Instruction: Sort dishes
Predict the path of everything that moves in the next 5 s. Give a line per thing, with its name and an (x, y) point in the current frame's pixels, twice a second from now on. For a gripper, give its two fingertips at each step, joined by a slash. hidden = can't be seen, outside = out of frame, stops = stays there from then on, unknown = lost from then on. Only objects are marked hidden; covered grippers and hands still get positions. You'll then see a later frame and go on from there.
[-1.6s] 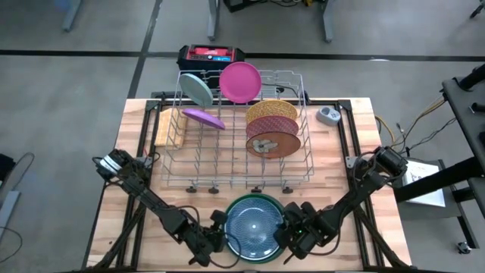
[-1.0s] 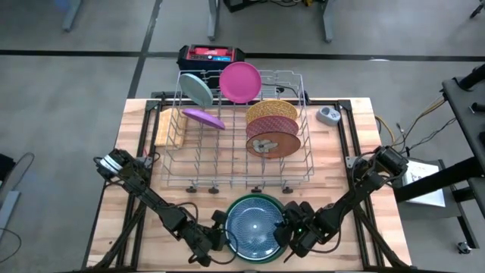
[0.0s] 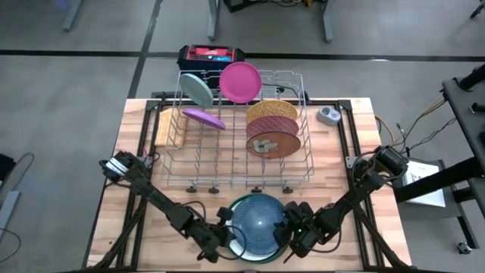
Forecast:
blue patterned plate: (259, 224) (257, 224) (254, 226) (253, 225) (256, 213) (264, 188) (272, 163) (276, 154) (276, 155) (276, 156) (275, 158)
left gripper: (236, 236)/(233, 238) (236, 234)/(233, 237) (235, 237)/(232, 240) (229, 243)/(227, 245) (221, 241)/(219, 243) (212, 230)/(211, 232) (204, 218)/(202, 221) (200, 213)/(198, 216) stops
right gripper: (274, 224)/(281, 228) (270, 222)/(276, 226) (267, 221)/(271, 224) (267, 219)/(270, 222) (271, 208)/(273, 211) (280, 183)/(281, 187) (289, 158)/(289, 163) (292, 148)/(292, 153) (291, 148)/(291, 154) (289, 149)/(289, 154) (285, 151)/(287, 155)

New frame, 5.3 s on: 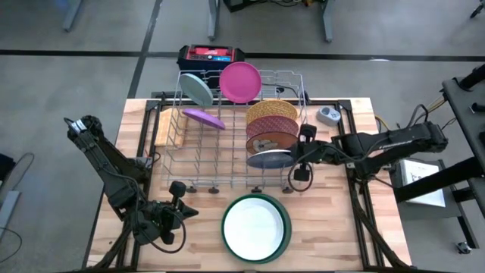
left gripper: (199, 212)/(198, 214) (199, 212)/(198, 214) (199, 212)/(198, 214) (199, 212)/(198, 214) (199, 212)/(198, 214) (204, 218)/(202, 220) (212, 230)/(211, 232) (219, 233)/(218, 235) (225, 232)/(223, 234) (228, 231)/(227, 233) (231, 230)/(229, 232)
right gripper: (283, 152)/(285, 155) (281, 152)/(283, 155) (281, 151)/(283, 152) (284, 151)/(287, 143) (296, 149)/(299, 138) (313, 156)/(317, 146) (308, 203)/(312, 195) (297, 223)/(300, 214) (286, 233)/(289, 225) (279, 230)/(287, 228) (278, 226)/(287, 229)

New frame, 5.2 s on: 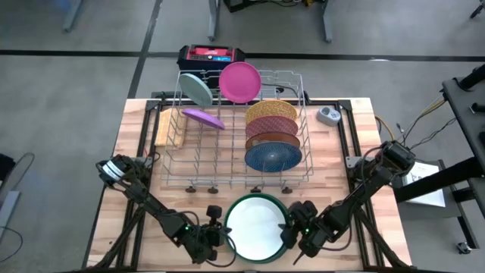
white plate: (256, 228) (255, 228) (253, 228) (252, 230) (251, 234) (250, 235) (249, 232) (246, 214) (235, 185) (218, 156) (204, 134)
left gripper: (232, 229)/(230, 231) (233, 229)/(231, 231) (233, 229)/(231, 231) (235, 228)/(233, 231) (232, 232)/(231, 234) (224, 235)/(222, 238) (215, 226)/(213, 229) (201, 204)/(200, 207) (184, 179)/(183, 182) (166, 155)/(165, 157) (151, 135)/(150, 137)
right gripper: (277, 225)/(286, 229) (275, 224)/(284, 229) (268, 224)/(276, 229) (267, 217)/(272, 222) (265, 215)/(268, 219) (263, 215)/(266, 218) (261, 212)/(264, 215) (262, 198)/(265, 197) (253, 174)/(255, 170) (236, 149)/(238, 143) (222, 130)/(222, 123)

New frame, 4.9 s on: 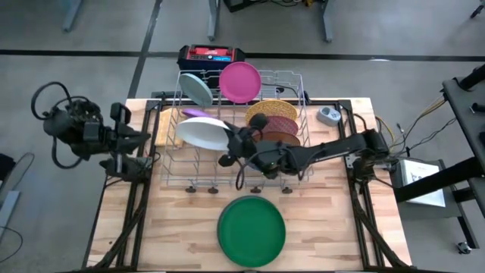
white plate: (205, 133) (201, 138) (196, 143) (194, 147) (196, 152) (197, 153) (198, 154) (195, 147) (195, 138) (196, 139) (201, 143)
right gripper: (223, 129)/(224, 122) (217, 133)/(218, 127) (212, 138)/(212, 132) (209, 141)/(209, 135) (210, 144)/(210, 138) (210, 146)/(210, 140) (211, 147)/(211, 141) (209, 141)/(209, 134) (207, 133)/(207, 126) (206, 135)/(205, 128) (206, 139)/(206, 131)

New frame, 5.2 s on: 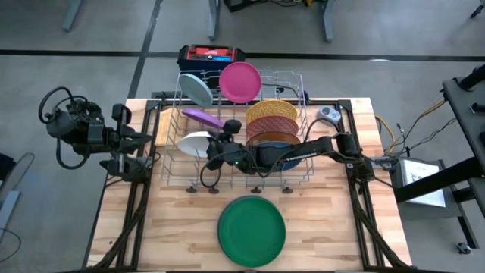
green plate: (251, 231) (251, 231) (251, 231) (251, 231) (251, 231) (251, 231) (251, 231) (251, 231) (251, 231) (249, 234) (241, 235)
left gripper: (153, 136)/(152, 139) (163, 154)/(161, 157) (173, 172)/(171, 175) (182, 192)/(181, 195) (190, 218)/(189, 221) (190, 226)/(189, 228) (193, 231)/(192, 234) (195, 232)/(193, 235) (195, 229)/(193, 232) (195, 228)/(193, 231) (194, 224)/(193, 227)
right gripper: (206, 140)/(208, 131) (217, 147)/(220, 137) (227, 155)/(232, 143) (243, 173)/(249, 159) (277, 219)/(281, 206) (285, 230)/(288, 215) (278, 231)/(284, 221) (272, 229)/(282, 225) (268, 225)/(275, 226) (264, 223)/(269, 226) (259, 220)/(263, 223)

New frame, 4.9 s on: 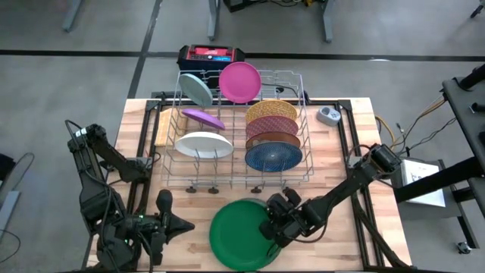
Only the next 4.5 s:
green plate: (244, 236) (230, 230) (228, 181) (223, 153) (215, 153) (208, 151) (200, 148) (200, 151) (201, 156) (204, 160)
left gripper: (196, 225)/(194, 228) (189, 220)/(188, 223) (176, 195)/(175, 198) (167, 178)/(165, 181) (162, 171)/(161, 174) (162, 170)/(162, 173) (163, 172)/(163, 175) stops
right gripper: (260, 225)/(264, 227) (255, 199)/(258, 203) (255, 164)/(258, 163) (252, 142)/(254, 138) (243, 139)/(245, 135) (235, 135)/(237, 132) (227, 132)/(228, 128) (225, 134)/(226, 130) (224, 139)/(225, 135) (224, 144)/(225, 140)

